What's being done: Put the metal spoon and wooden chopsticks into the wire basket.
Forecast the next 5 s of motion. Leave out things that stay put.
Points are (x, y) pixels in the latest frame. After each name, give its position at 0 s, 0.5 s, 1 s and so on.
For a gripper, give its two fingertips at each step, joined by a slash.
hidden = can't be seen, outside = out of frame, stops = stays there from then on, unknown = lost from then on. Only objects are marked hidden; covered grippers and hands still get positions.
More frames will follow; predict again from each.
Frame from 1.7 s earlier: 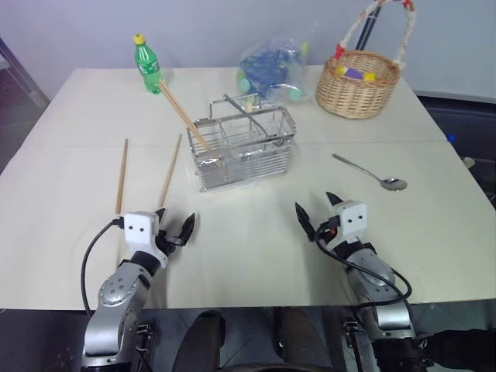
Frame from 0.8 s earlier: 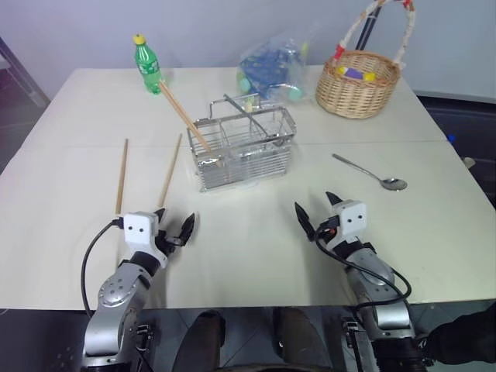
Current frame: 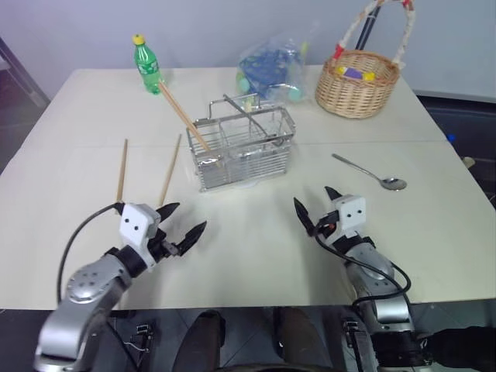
metal spoon: (371, 174) (371, 174) (371, 174) (371, 174) (371, 174) (370, 173) (368, 172) (364, 174) (361, 169) (332, 139) (297, 101)
left gripper: (180, 203)/(207, 221) (194, 202)/(218, 224) (209, 200)/(229, 227) (221, 198)/(239, 228) (222, 194)/(241, 224) (220, 193)/(241, 222) (215, 197)/(236, 224) (210, 198)/(232, 224) (214, 198)/(235, 227) (210, 197)/(231, 226) (204, 195)/(225, 223)
right gripper: (294, 197)/(325, 186) (311, 190)/(339, 178) (327, 183)/(354, 170) (342, 177)/(366, 163) (347, 179)/(369, 165) (352, 185)/(371, 170) (353, 183)/(369, 169) (358, 179)/(363, 175) (357, 173)/(360, 170) (328, 144)/(332, 142) (293, 110)/(297, 109)

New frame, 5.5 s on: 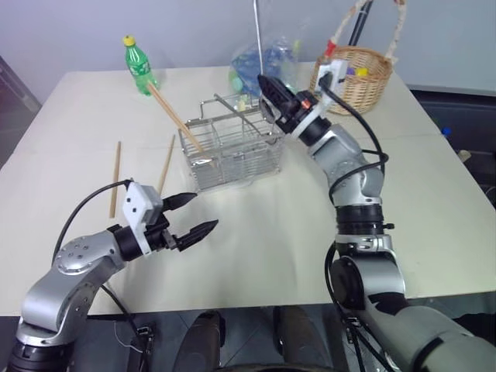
metal spoon: (261, 64) (254, 71) (248, 68) (246, 65) (244, 67) (245, 111) (248, 122) (252, 122) stops
left gripper: (198, 194)/(219, 220) (190, 194)/(212, 219) (187, 188)/(212, 212) (189, 184)/(215, 206) (189, 182)/(217, 203) (188, 183)/(216, 204) (180, 189)/(208, 207) (166, 194)/(195, 208) (153, 194)/(184, 205) (143, 185)/(175, 192) (133, 162)/(165, 163)
right gripper: (257, 77)/(262, 75) (250, 83)/(255, 82) (245, 81)/(250, 80) (244, 78)/(249, 76) (242, 79)/(247, 77) (233, 81)/(253, 69) (260, 85)/(283, 66) (282, 132)/(304, 109) (291, 184)/(310, 154) (288, 219)/(303, 182) (284, 220)/(300, 184)

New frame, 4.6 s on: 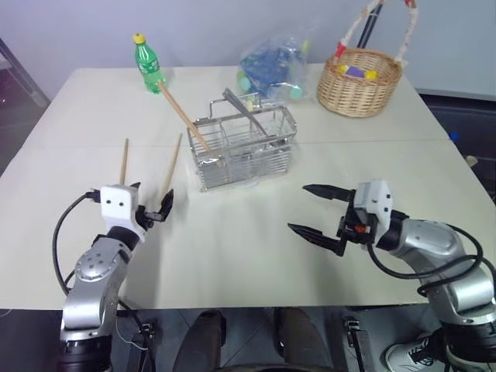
wooden chopstick: (171, 170) (171, 170) (171, 170) (170, 170) (168, 171) (122, 112) (135, 53) (182, 53) (208, 68) (223, 79) (219, 71)
left gripper: (140, 182)/(173, 189) (131, 157)/(163, 157) (145, 164)/(175, 164) (159, 169)/(176, 169) (164, 171)/(170, 171) (120, 118)/(125, 117) (133, 51)/(138, 51) (181, 54)/(185, 56) (207, 83)/(211, 85) (221, 96)/(226, 98) (215, 89)/(221, 91)
right gripper: (288, 224)/(302, 187) (284, 219)/(300, 183) (283, 216)/(300, 181) (283, 214)/(301, 180) (284, 213)/(302, 180) (285, 213)/(303, 180) (282, 210)/(302, 179) (276, 208)/(297, 177) (272, 206)/(295, 175) stops

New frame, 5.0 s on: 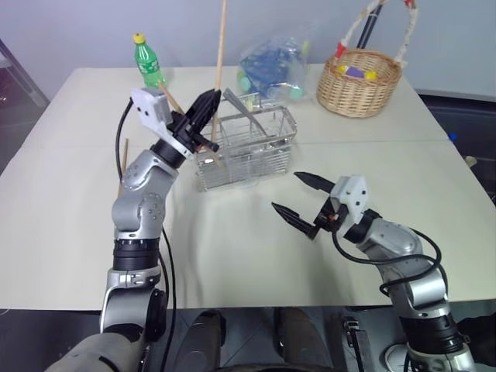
wooden chopstick: (219, 71) (217, 123) (198, 131) (193, 132) stops
wooden chopstick: (122, 176) (122, 176) hidden (121, 177) (123, 175) (123, 175) (122, 176) (122, 177) (98, 123) (93, 51) (151, 24)
left gripper: (215, 89)/(221, 91) (206, 86)/(236, 97) (180, 55)/(211, 65) (70, 51)/(108, 49) (57, 134)/(90, 133) (86, 167)/(116, 167) (100, 175)/(129, 175) (115, 178)/(125, 178) (95, 129)/(101, 129) (88, 55)/(94, 54) (147, 21)/(153, 22)
right gripper: (271, 203)/(294, 173) (271, 202)/(294, 173) (271, 204)/(292, 174) (268, 207)/(285, 171) (264, 209)/(279, 168) (263, 205)/(278, 164) (264, 201)/(281, 162) (267, 202)/(285, 166) (267, 202)/(286, 167) (268, 202)/(288, 168) (270, 201)/(291, 169)

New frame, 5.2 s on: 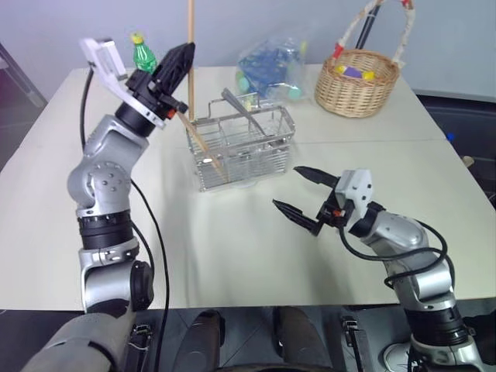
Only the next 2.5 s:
wooden chopstick: (191, 45) (212, 65) (219, 75) (220, 107) (219, 115) (219, 116)
left gripper: (190, 43)/(195, 43) (210, 81)/(215, 82) (215, 94)/(221, 96) (204, 93)/(229, 101) (168, 81)/(200, 87) (112, 67)/(152, 71)
right gripper: (272, 200)/(293, 168) (275, 184)/(300, 153) (275, 182)/(301, 151) (275, 183)/(299, 152) (282, 179)/(307, 150) (292, 171)/(320, 146)

